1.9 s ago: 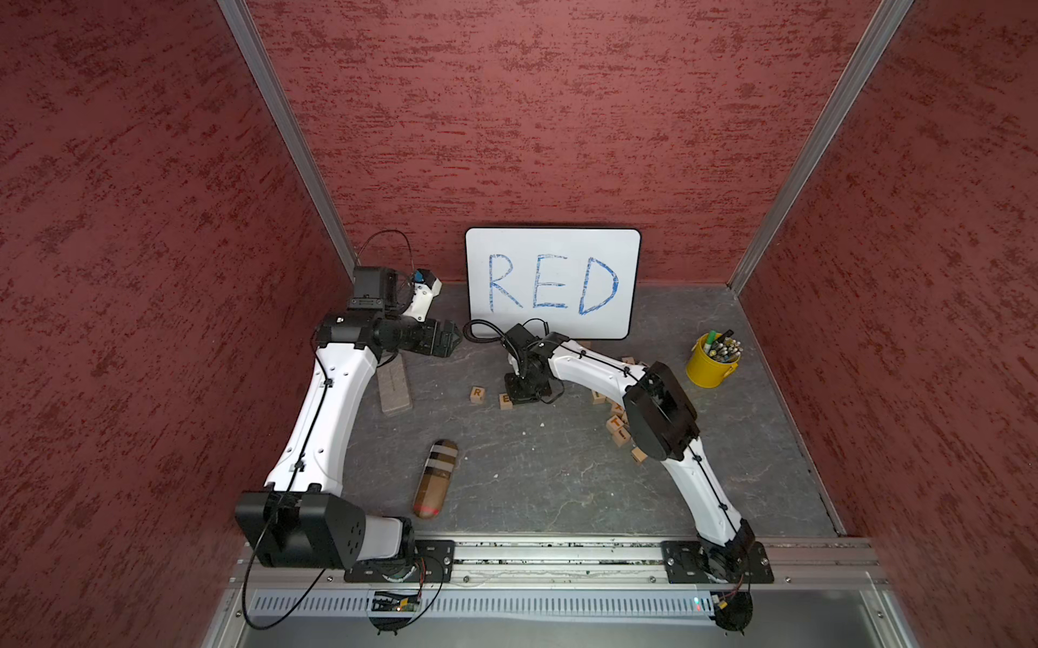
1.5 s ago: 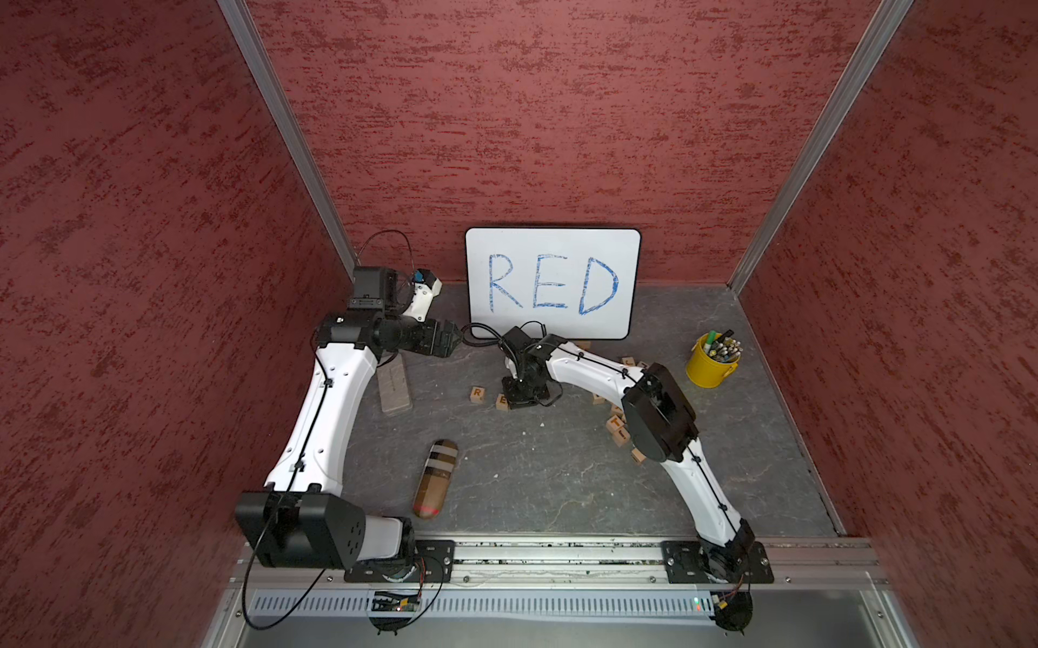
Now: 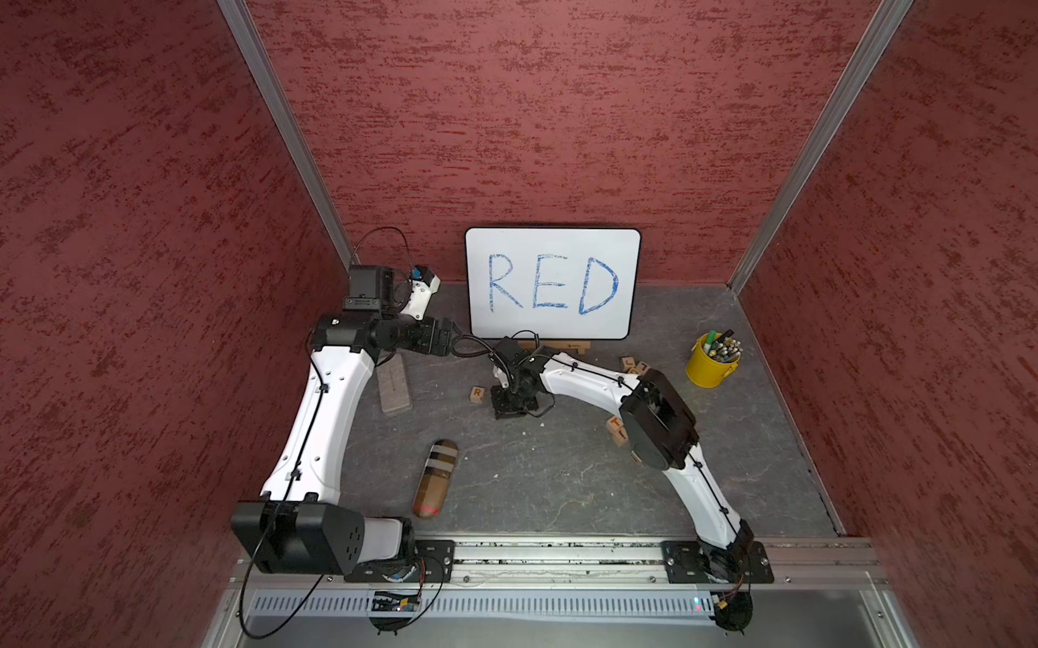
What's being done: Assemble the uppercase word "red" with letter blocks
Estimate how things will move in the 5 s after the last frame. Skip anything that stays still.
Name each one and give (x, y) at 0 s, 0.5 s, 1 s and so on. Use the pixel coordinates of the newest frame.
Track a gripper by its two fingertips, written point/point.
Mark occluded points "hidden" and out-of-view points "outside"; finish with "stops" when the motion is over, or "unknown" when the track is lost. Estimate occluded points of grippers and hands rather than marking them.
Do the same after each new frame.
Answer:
robot's left gripper: (422, 326)/(459, 335) (422, 325)/(459, 334) (422, 325)/(459, 334) (423, 320)/(460, 330) (446, 331)/(482, 347) (462, 336)/(497, 352) (465, 327)/(500, 344) stops
robot's right gripper: (497, 416)/(504, 415) (498, 412)/(505, 411) (495, 410)/(502, 409) (508, 406)/(519, 405) (597, 381)/(612, 382) (620, 392)/(634, 395) (612, 390)/(625, 394) stops

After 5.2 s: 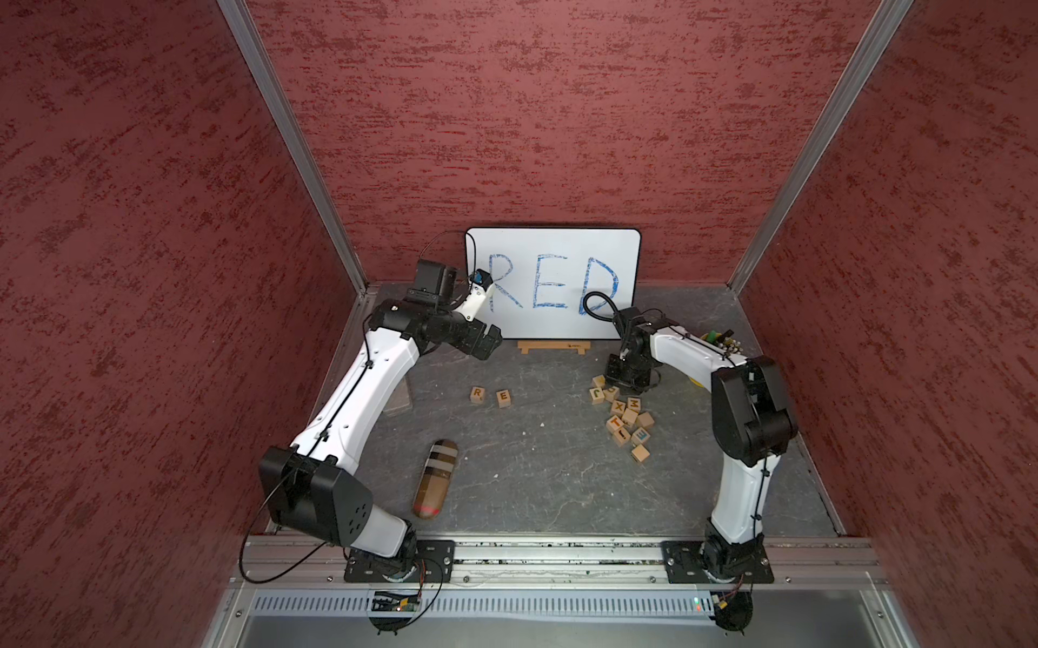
wooden letter block D: (611, 394) (612, 395) (613, 396) (615, 393) (617, 388) (598, 369) hidden (547, 400) stops
robot's left gripper: (466, 322)/(500, 341) (466, 321)/(500, 341) (466, 321)/(500, 341) (466, 321)/(500, 341) (458, 322)/(493, 340) (449, 323)/(484, 337) (431, 329)/(466, 340) (411, 350)/(447, 359) (413, 356)/(448, 365) (430, 357)/(462, 373) (489, 370)/(509, 397)
robot's right gripper: (606, 388)/(621, 393) (606, 385)/(622, 390) (606, 391)/(622, 396) (610, 397)/(623, 400) (613, 392)/(624, 394) (607, 369)/(619, 369) (551, 383)/(562, 379) (545, 397)/(555, 392) (535, 401)/(547, 394) (530, 384)/(545, 377) (570, 358)/(586, 356)

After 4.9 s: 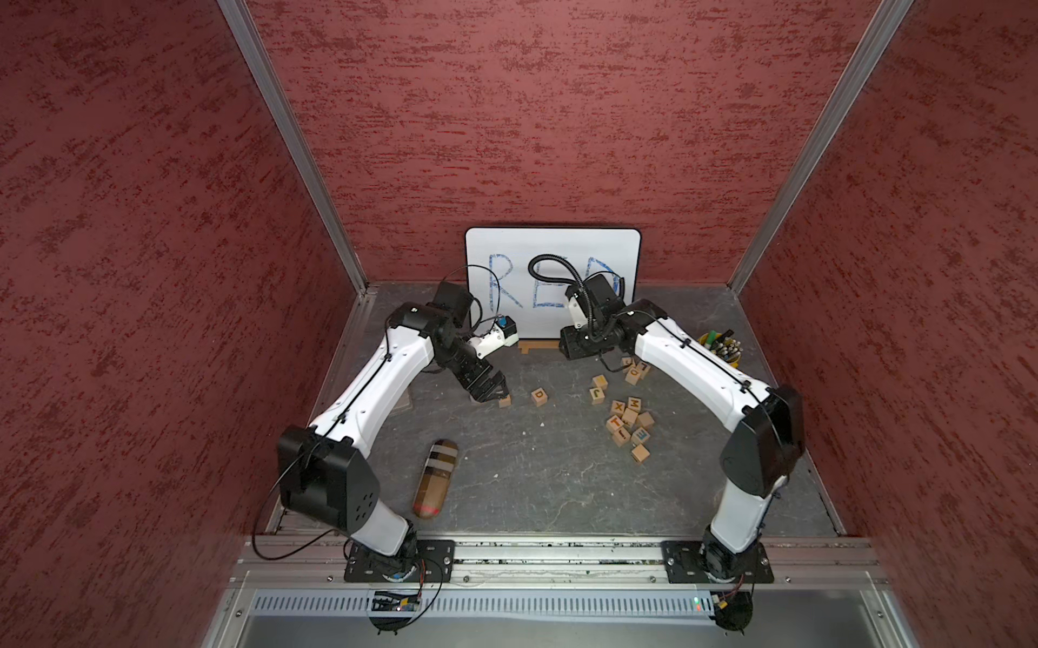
robot's left gripper: (483, 367)/(505, 395) (494, 384)/(510, 413) (494, 395)/(504, 424) (504, 391)/(508, 412) (504, 390)/(507, 410) (503, 394)/(504, 401) (496, 387)/(496, 398) (499, 375)/(500, 401) (543, 362)/(549, 391) (538, 380)/(556, 402) (535, 386)/(551, 401)
robot's right gripper: (559, 350)/(576, 347) (578, 374)/(593, 374) (573, 376)/(588, 376) (580, 371)/(594, 372) (583, 369)/(597, 370) (586, 365)/(600, 366) (586, 367)/(601, 367) (589, 369)/(603, 370) (606, 357)/(621, 360) stops

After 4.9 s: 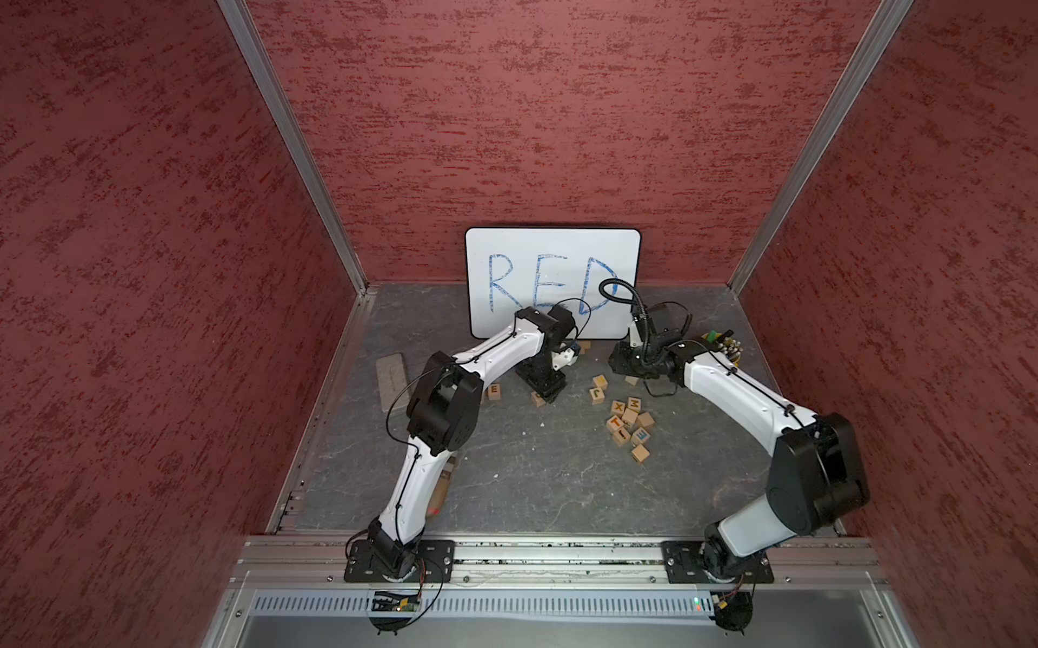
wooden letter block D: (540, 397) (540, 397) (539, 397) (527, 391) (517, 394) stops
robot's left gripper: (535, 385)/(551, 401) (532, 390)/(548, 405) (537, 394)/(545, 402) (523, 386)/(533, 391) (512, 392)/(523, 395) (508, 393)/(525, 399) (508, 381)/(528, 388) (499, 363)/(518, 367) (498, 379)/(515, 381) (500, 386)/(517, 389) (485, 313)/(518, 322)

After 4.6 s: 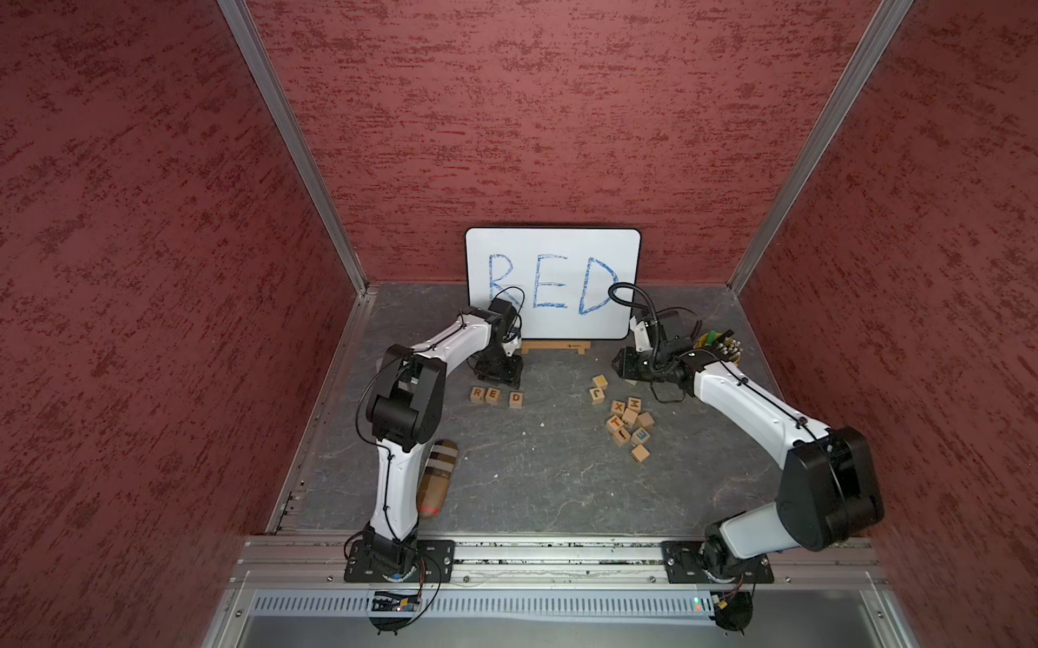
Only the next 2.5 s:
robot's left gripper: (498, 383)/(517, 387) (466, 294)/(505, 303) (386, 356)/(429, 347) (403, 386)/(441, 382) (405, 366)/(442, 364) (405, 360)/(442, 358)
robot's right gripper: (612, 364)/(625, 366) (613, 344)/(641, 348) (641, 339)/(680, 340) (660, 350)/(702, 351) (680, 365)/(722, 370) (682, 364)/(721, 370)

